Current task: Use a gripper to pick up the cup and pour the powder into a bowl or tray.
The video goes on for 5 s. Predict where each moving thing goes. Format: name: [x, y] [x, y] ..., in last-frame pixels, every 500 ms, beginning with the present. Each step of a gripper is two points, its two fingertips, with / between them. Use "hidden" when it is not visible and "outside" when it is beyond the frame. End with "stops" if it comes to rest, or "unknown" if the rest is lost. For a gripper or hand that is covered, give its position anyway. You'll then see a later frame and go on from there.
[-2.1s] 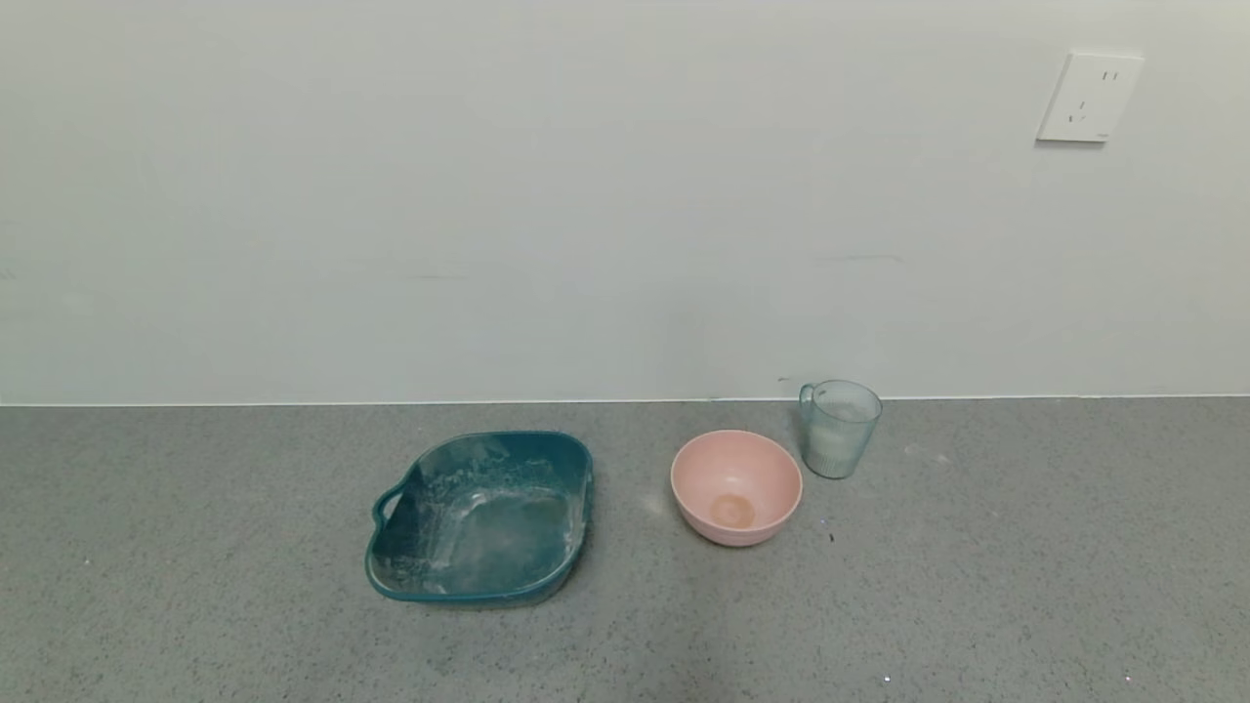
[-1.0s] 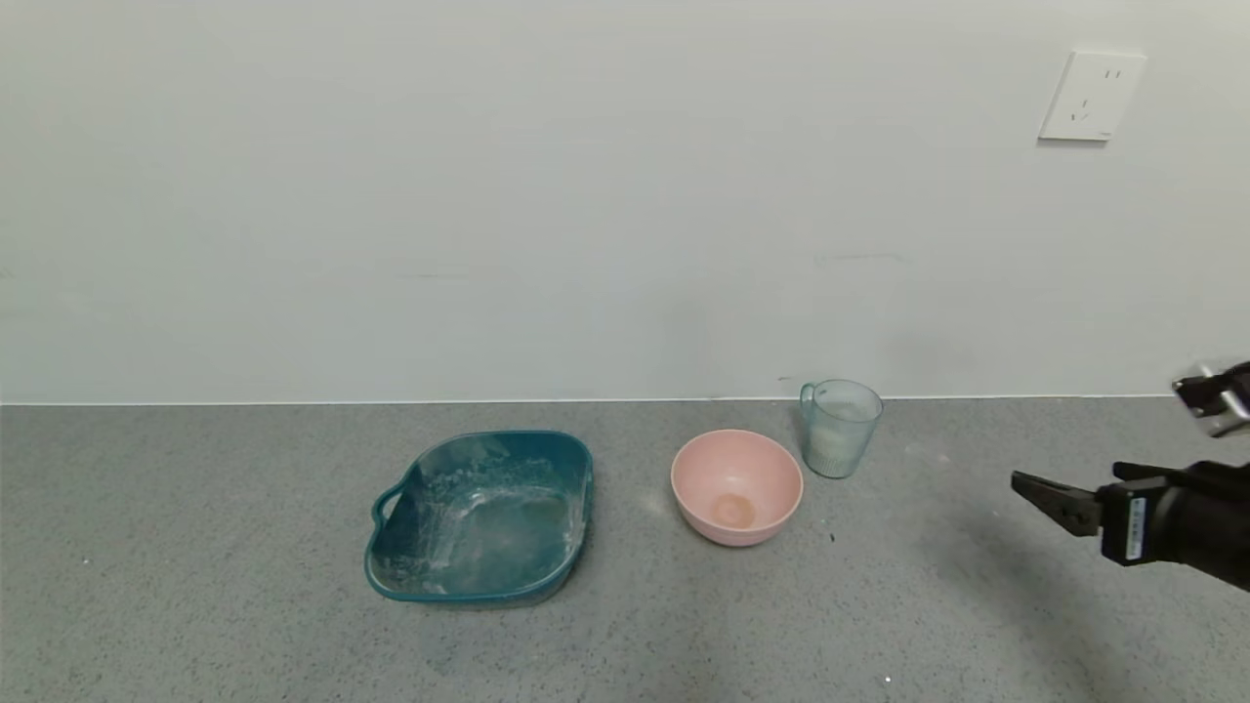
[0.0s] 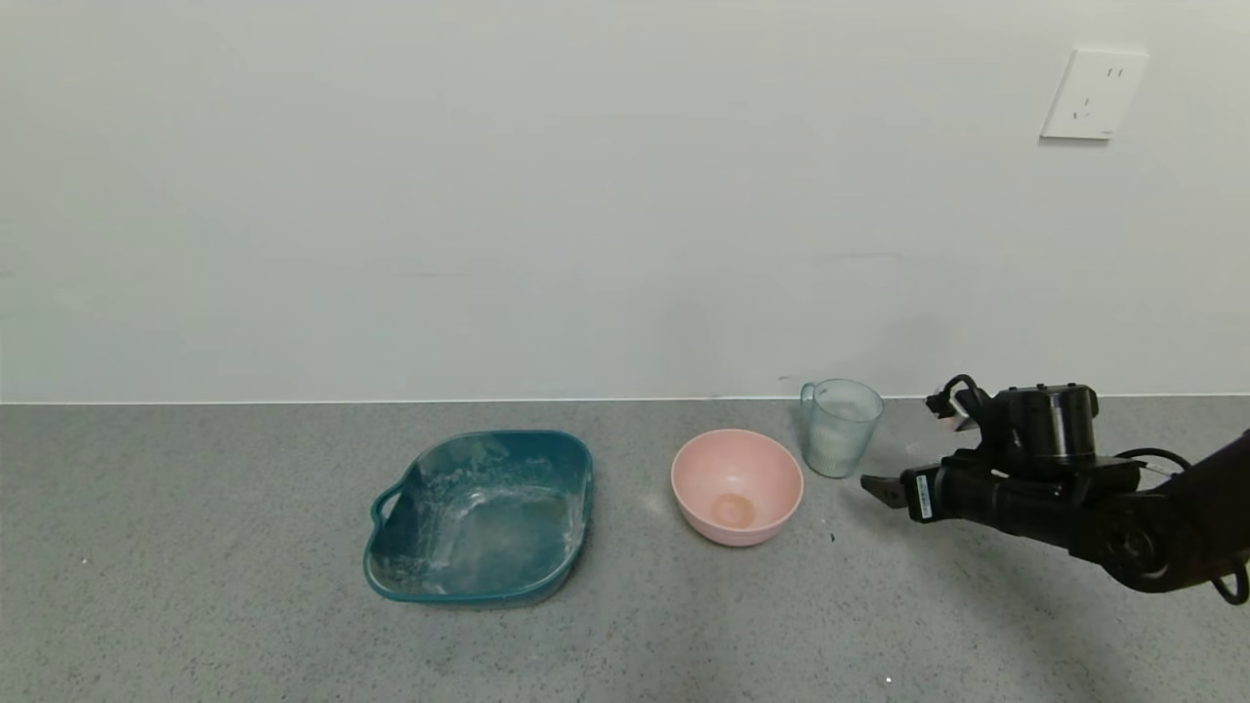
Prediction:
clear glass cup with handle: [840, 428] [840, 428] [840, 428] [840, 428] [840, 428] [840, 428] [837, 428] [836, 427] [836, 426] [841, 407] [842, 388]
robot's right gripper: [869, 480]/[937, 468] [835, 467]/[897, 453] [823, 459]/[884, 445] [813, 448]/[873, 434] [809, 441]/[869, 427] [803, 444]/[862, 430] [797, 439]/[856, 425] [803, 435]/[849, 425] [805, 435]/[852, 424] [808, 421]/[855, 410] [814, 398]/[864, 377]

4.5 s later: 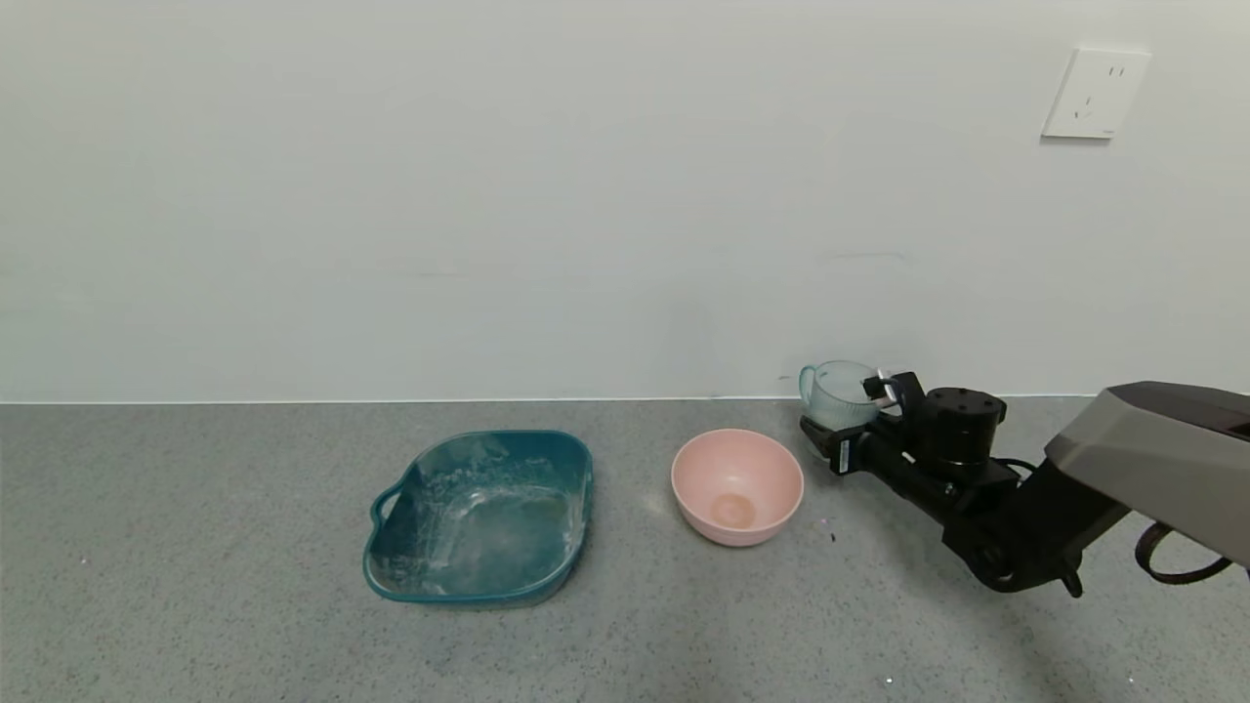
clear glass cup with handle: [842, 406] [842, 387] [833, 377] [812, 382] [803, 391] [797, 400] [796, 403] stops
robot's right gripper: [808, 420]/[856, 409] [814, 397]/[864, 375] [812, 399]/[858, 361] [796, 412]/[837, 366] [803, 417]/[830, 364] [799, 417]/[815, 361] [801, 426]/[803, 369] [810, 415]/[801, 361] [813, 410]/[799, 358] [805, 417]/[788, 366] [803, 421]/[785, 370]

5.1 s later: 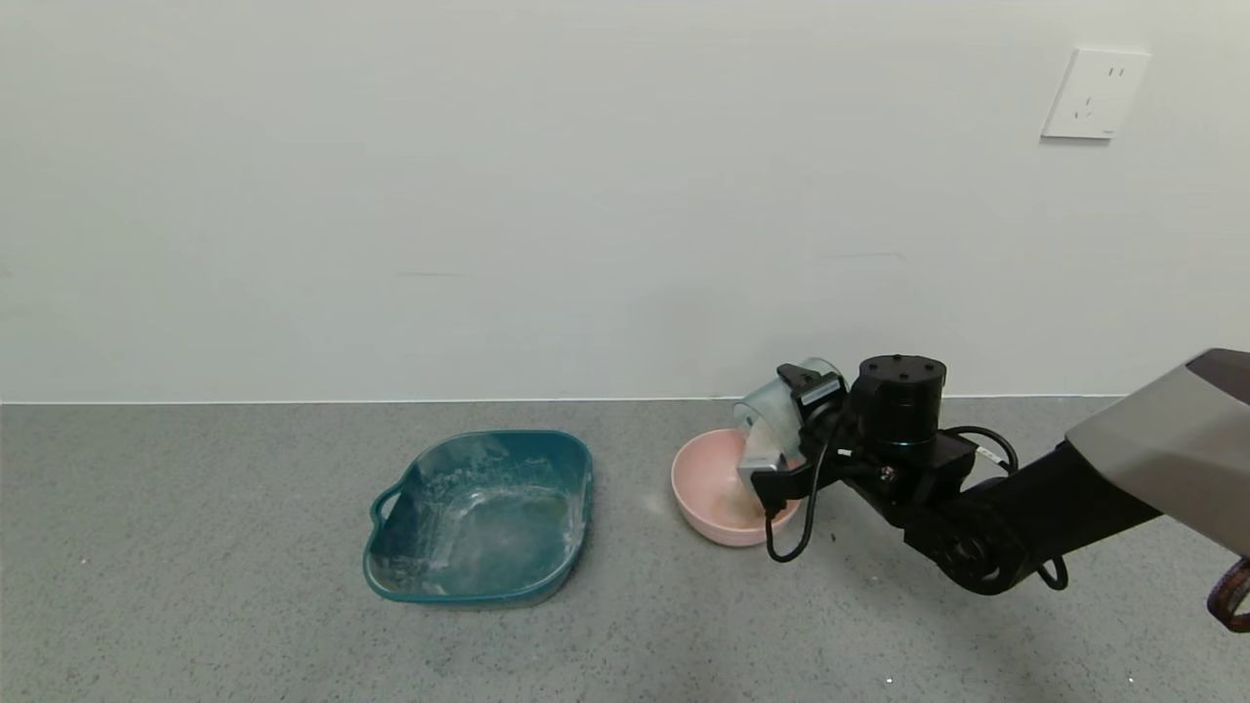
clear glass cup with handle: [789, 406] [787, 408] [785, 411] [785, 412] [785, 412] [787, 410] [791, 407] [798, 410] [814, 411] [847, 400] [880, 388]
robot's right gripper: [803, 421]/[785, 370] [803, 422]/[785, 371] [800, 425]/[779, 375] [801, 426]/[779, 377] [801, 426]/[780, 377] [801, 425]/[780, 376] [804, 422]/[788, 370] [796, 439]/[801, 380] [804, 445]/[840, 392] [830, 434]/[890, 406] [846, 409]/[911, 400]

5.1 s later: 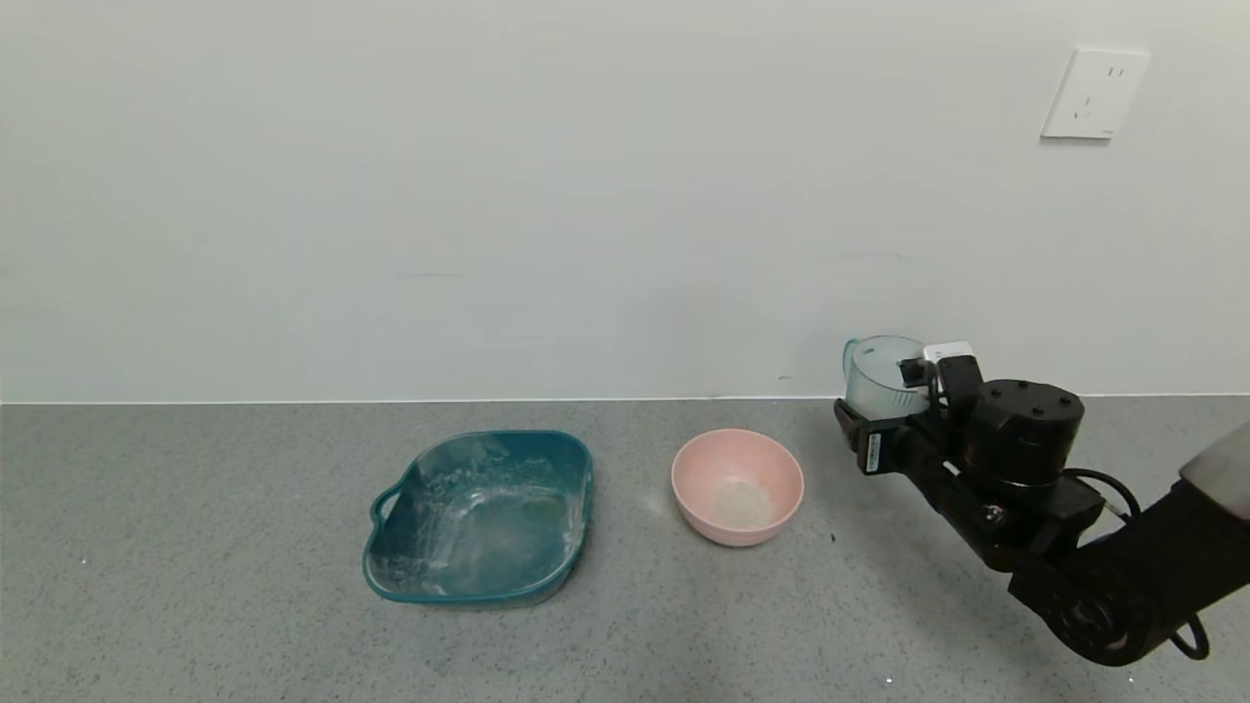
clear glass cup with handle: [885, 387] [865, 405] [862, 412] [870, 424] [878, 430] [881, 436] stops
robot's right gripper: [845, 405]/[909, 397] [828, 421]/[890, 414] [822, 423]/[881, 418] [836, 433]/[890, 429] [847, 438]/[900, 434] [848, 440]/[900, 436] [842, 440]/[902, 434] [842, 452]/[905, 444] [879, 446]/[953, 438] [1011, 438]/[1110, 427] outside

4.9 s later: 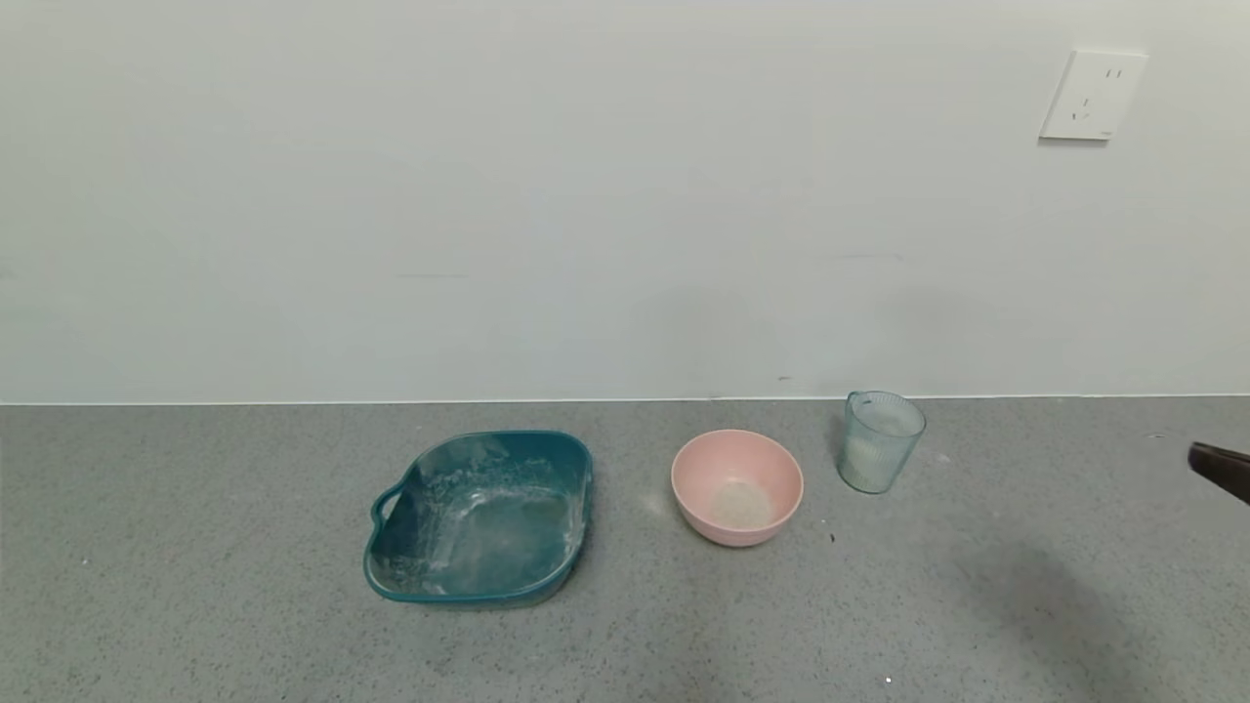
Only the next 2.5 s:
robot's right gripper: [1234, 460]/outside outside outside outside outside outside

